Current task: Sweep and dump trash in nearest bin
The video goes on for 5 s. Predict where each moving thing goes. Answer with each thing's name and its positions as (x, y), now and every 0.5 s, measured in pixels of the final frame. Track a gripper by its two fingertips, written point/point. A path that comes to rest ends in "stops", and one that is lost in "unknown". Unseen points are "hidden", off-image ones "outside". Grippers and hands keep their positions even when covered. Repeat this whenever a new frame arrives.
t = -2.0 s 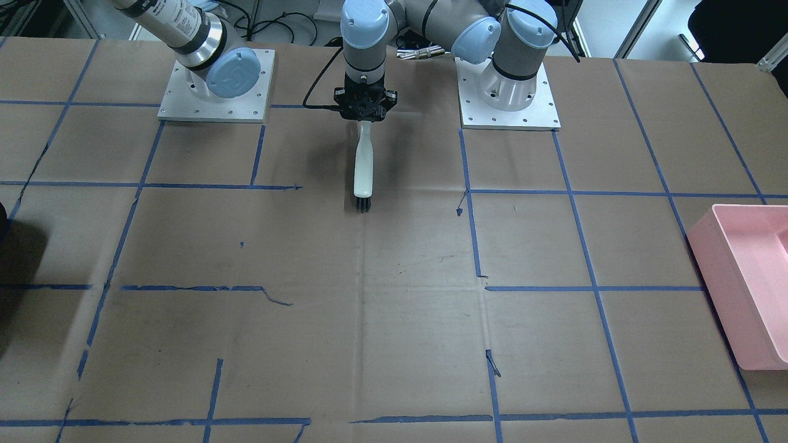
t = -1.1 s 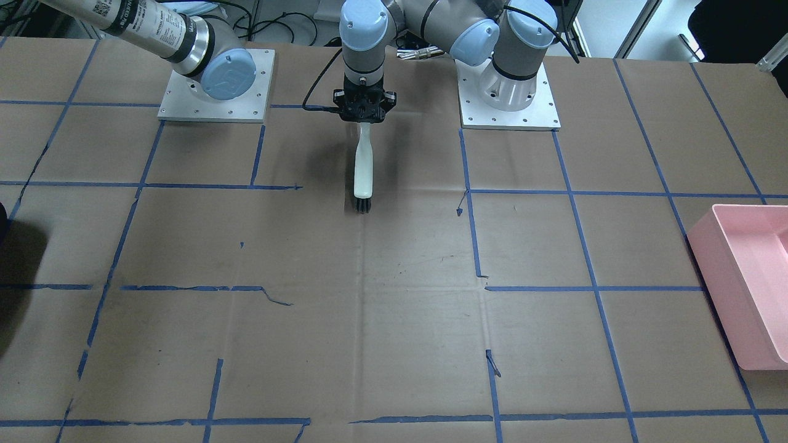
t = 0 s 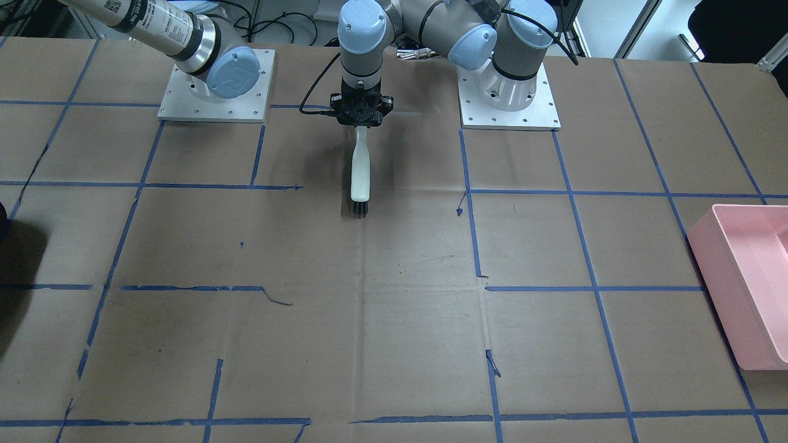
robot's left gripper: (367, 125)/(357, 125) (381, 130)/(354, 129) (383, 129)/(348, 128) (383, 123)/(343, 120) (435, 112)/(390, 110) (499, 127)/(447, 120) (533, 141)/(478, 137) (546, 150)/(490, 148) stops

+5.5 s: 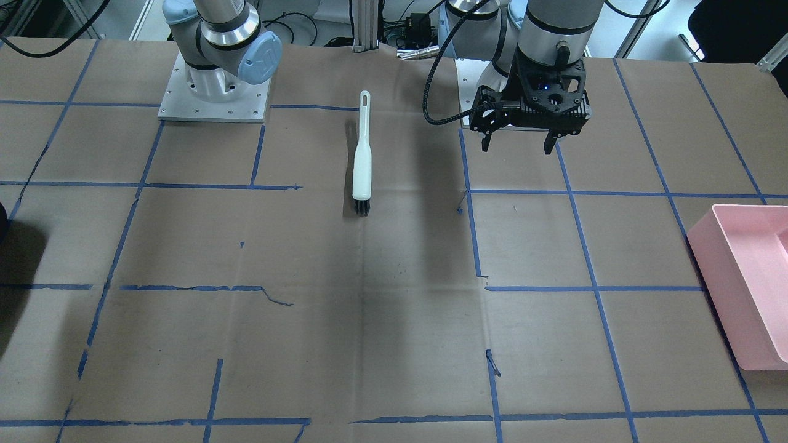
pale green dustpan: hidden hidden hidden (115, 313) (208, 316) (273, 314) (324, 323) (363, 332) (362, 340) (361, 347) (361, 353)
robot's right gripper: outside outside outside (72, 226)/(47, 235) (191, 229)/(169, 235) (276, 229)/(257, 232) (338, 239)/(320, 241) (366, 255)/(350, 256) (366, 265)/(351, 265) (367, 271)/(351, 271) (371, 282)/(355, 282)

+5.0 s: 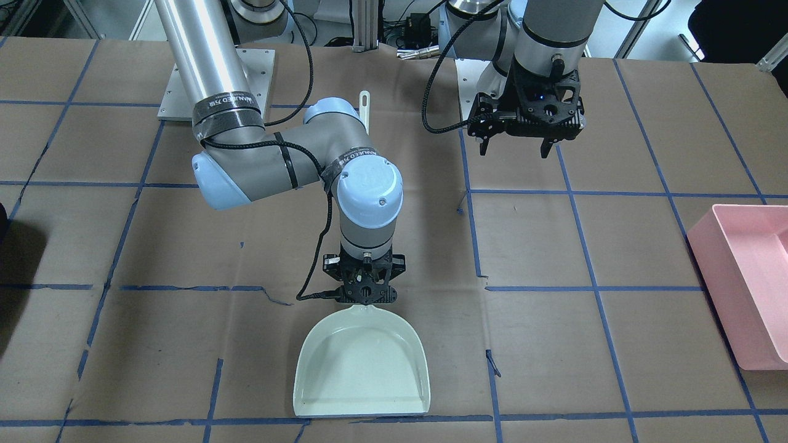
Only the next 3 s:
robot's right gripper: (371, 282)/(355, 282) (369, 285)/(353, 284) (382, 279)/(333, 278) (360, 249)/(308, 248) (306, 211)/(251, 215) (243, 177)/(183, 182) (221, 156)/(158, 160)

